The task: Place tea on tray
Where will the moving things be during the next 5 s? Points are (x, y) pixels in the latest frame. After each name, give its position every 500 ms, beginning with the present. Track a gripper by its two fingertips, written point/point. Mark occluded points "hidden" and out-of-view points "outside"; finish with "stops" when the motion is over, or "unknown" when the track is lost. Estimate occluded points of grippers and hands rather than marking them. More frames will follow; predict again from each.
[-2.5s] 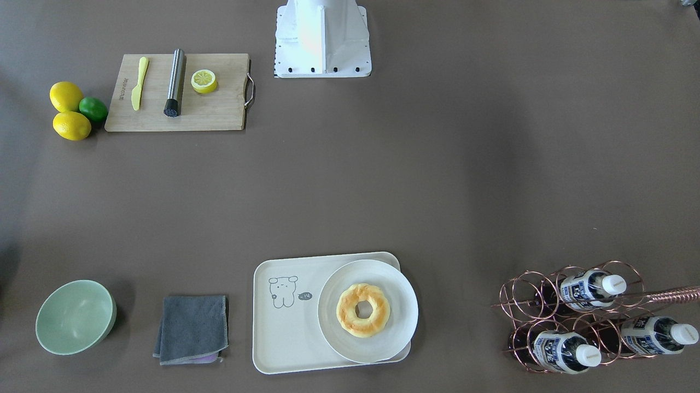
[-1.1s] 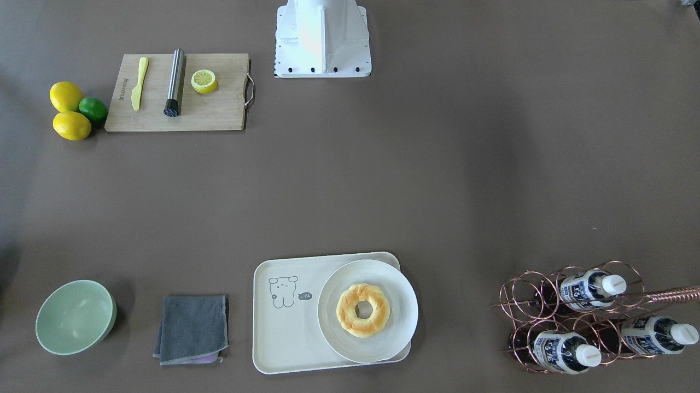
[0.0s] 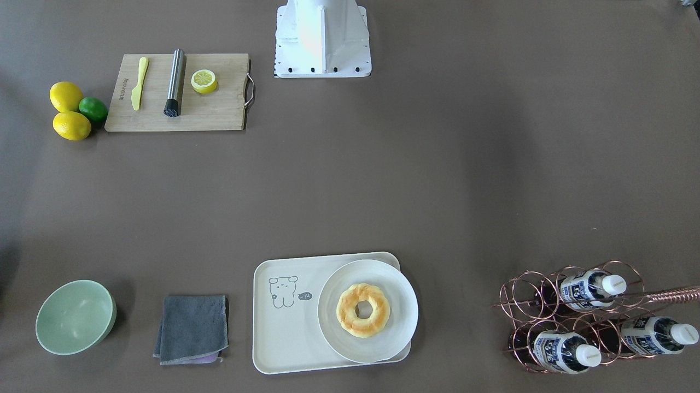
robot's left gripper: outside outside outside outside outside outside outside/(674, 159) (673, 180)/(621, 169) (639, 197)/(587, 194) (621, 229)/(570, 229) (631, 264)/(580, 262)

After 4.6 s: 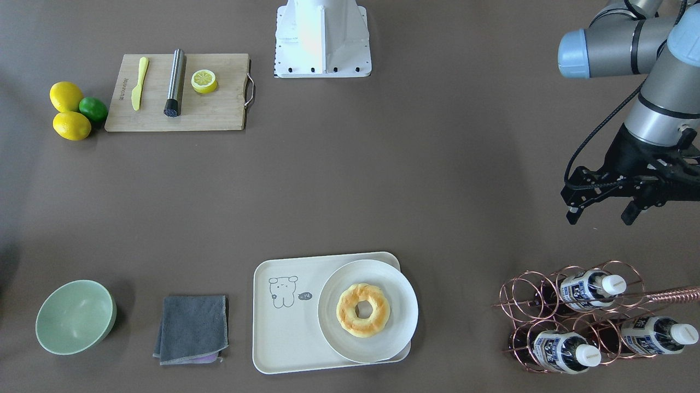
tea bottle with white cap: (581, 290) (581, 290) (581, 290) (581, 290) (581, 290) (581, 290) (581, 290) (584, 291) (592, 291) (607, 287) (612, 264)
robot's left gripper: (619, 240)/(568, 239) (642, 270)/(590, 268) (645, 279)/(600, 277) (638, 291)/(596, 289) (634, 291)/(594, 290) (632, 290)/(593, 288) (628, 286)/(591, 284) (618, 286)/(599, 285) (641, 289)/(622, 288) (652, 276)/(632, 275) (685, 262)/(663, 259)

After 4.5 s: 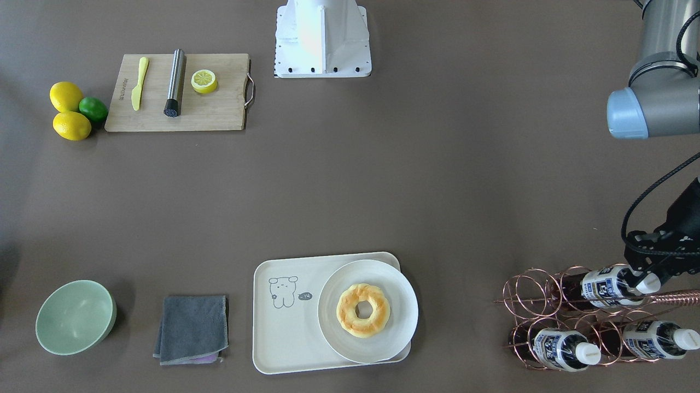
tea bottle with white cap: (607, 287) (612, 263) (600, 237) (483, 197) (416, 182) (349, 166) (340, 163) (335, 160) (329, 158) stops
tea bottle with white cap: (643, 340) (635, 325) (628, 313) stops
robot's left gripper: (652, 276)/(632, 274) (686, 261)/(664, 259) (665, 210)/(642, 207) (516, 174)/(496, 173) (398, 146)/(379, 146) (343, 132)/(325, 132) (336, 131)/(318, 132) (339, 135)/(323, 135) (336, 135)/(320, 135) (344, 132)/(311, 132) (358, 131)/(311, 130)

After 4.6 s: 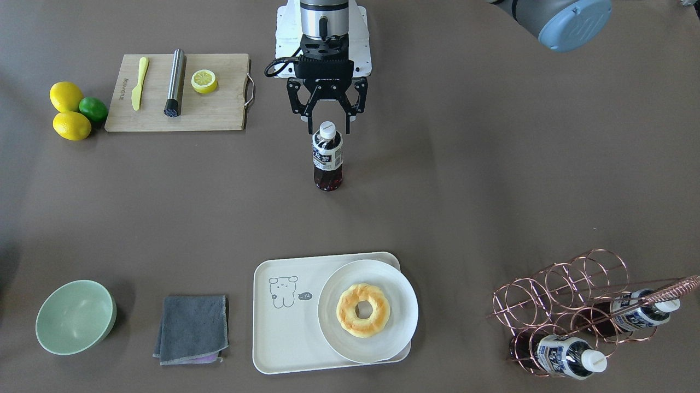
robot's left gripper: (346, 130)/(308, 130) (374, 138)/(325, 137) (497, 175)/(443, 178) (688, 194)/(625, 203) outside outside outside outside stops
robot's right gripper: outside outside outside outside (107, 160)/(58, 165) (217, 140)/(168, 148) (265, 130)/(217, 137) (314, 108)/(266, 112) (341, 104)/(295, 106) (351, 125)/(306, 129) (350, 136)/(310, 139)

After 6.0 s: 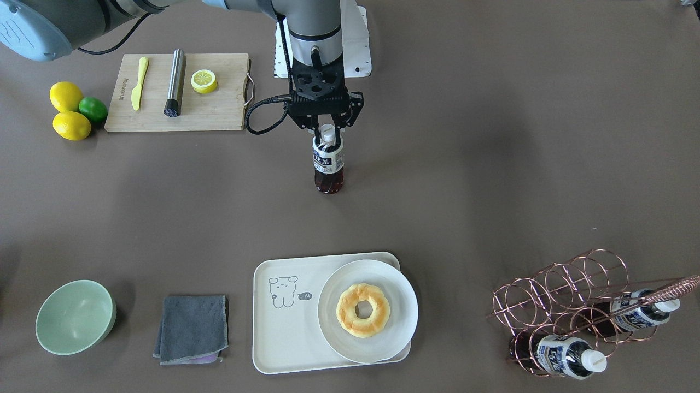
tea bottle with white cap: (328, 162) (309, 204) (290, 246) (272, 286) (270, 296) (272, 297) (275, 297) stops
robot's right gripper: (335, 140)/(318, 141) (328, 141)/(309, 141) (295, 205)/(273, 204) (271, 279)/(248, 278) (275, 297)/(253, 296) (286, 292)/(265, 292) (296, 287)/(265, 288) (311, 272)/(253, 275) (255, 240)/(190, 238) (65, 217)/outside outside

